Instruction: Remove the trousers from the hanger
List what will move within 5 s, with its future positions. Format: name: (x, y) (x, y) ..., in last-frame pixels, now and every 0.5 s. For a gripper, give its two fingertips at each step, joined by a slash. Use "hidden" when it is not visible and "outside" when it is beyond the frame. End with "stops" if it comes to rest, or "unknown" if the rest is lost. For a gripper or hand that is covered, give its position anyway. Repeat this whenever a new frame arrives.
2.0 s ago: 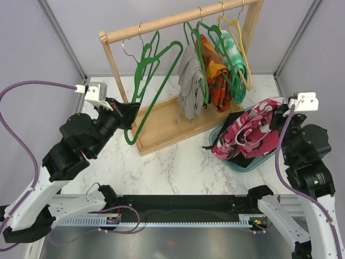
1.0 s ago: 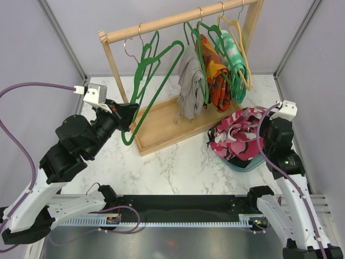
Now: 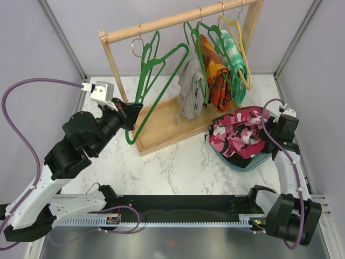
green plastic hanger: (154, 89) (153, 85) (157, 74) (160, 67) (158, 67) (153, 70) (150, 72) (147, 71) (150, 72) stops
robot's left gripper: (141, 103)/(141, 103) (141, 99)/(141, 99) (148, 88)/(148, 88) (154, 77)/(154, 77) (151, 80)/(151, 80) (147, 83)/(147, 83) (138, 86)/(154, 86) (128, 87)/(147, 88) (143, 83)/(161, 88) (178, 76)/(197, 80) (198, 73)/(220, 77)
robot's right gripper: (261, 131)/(264, 132) (264, 123)/(279, 129) (260, 122)/(280, 126) (256, 125)/(277, 125) (255, 126)/(276, 125) (255, 126)/(276, 126) (255, 126)/(277, 126) (254, 127)/(276, 125) (253, 128)/(274, 127) (251, 130)/(272, 129) (252, 130)/(273, 129)

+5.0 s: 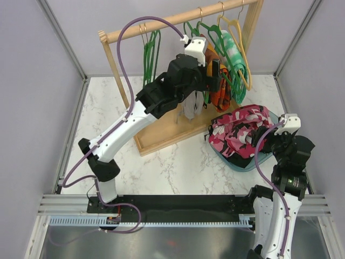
green plastic hanger: (197, 59) (197, 59) (196, 59) (188, 57) (177, 65) (176, 84) (174, 88) (173, 90) (172, 91) stops
grey trousers: (191, 84) (191, 83) (191, 80) (188, 78) (181, 90) (183, 106) (181, 110) (180, 112) (181, 114) (186, 96) (221, 69)
robot's left gripper: (197, 73)/(220, 77) (196, 73)/(201, 74) (191, 71)/(191, 71) (182, 69)/(182, 69) (168, 84)/(168, 84) (167, 100)/(167, 100) (167, 106)/(167, 106) (166, 106)/(166, 106) (164, 109)/(164, 109) stops
robot's right gripper: (252, 130)/(273, 129) (253, 130)/(274, 129) (253, 130)/(274, 129) (253, 130)/(274, 129) (238, 136)/(255, 124) (226, 149)/(232, 129) (190, 136)/(196, 114) (177, 116)/(189, 100) (187, 101)/(187, 101) (193, 77)/(193, 77) (239, 25)/(239, 25)

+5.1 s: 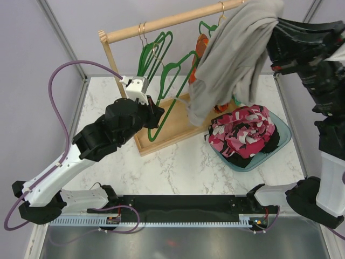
green plastic hanger: (170, 92) (169, 91) (168, 90) (167, 90) (165, 89) (164, 87) (166, 83) (168, 73) (166, 64) (166, 68) (156, 71)
grey trousers: (233, 60) (278, 96) (278, 109) (270, 125) (253, 132) (246, 138) stops
robot's left gripper: (163, 110)/(163, 110) (162, 109)/(162, 109) (161, 109)/(161, 109) (159, 108)/(159, 108) (157, 108)/(157, 108) (156, 108)/(156, 108) (156, 105)/(156, 105) (162, 95)/(162, 95) (160, 81)/(160, 81) (160, 88)/(161, 88) (140, 89)/(160, 91)
robot's right gripper: (263, 14)/(263, 14) (314, 33)/(314, 33) (322, 69)/(322, 69) (290, 92)/(290, 92) (269, 101)/(269, 101) (263, 114)/(263, 114) (262, 122)/(265, 122) (257, 114)/(279, 114) (256, 120)/(278, 118) (256, 121)/(279, 120) (273, 115)/(298, 120)

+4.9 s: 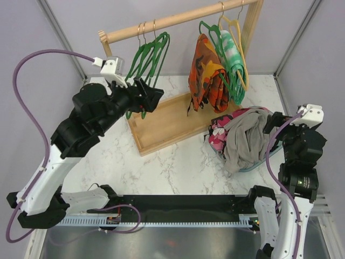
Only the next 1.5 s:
robot's left gripper: (143, 89)/(162, 91) (108, 106)/(128, 110) (95, 123)/(116, 124) (96, 126)/(117, 127)
robot's right gripper: (270, 115)/(295, 120) (286, 115)/(311, 125) (288, 116)/(313, 127) (289, 117)/(313, 128)

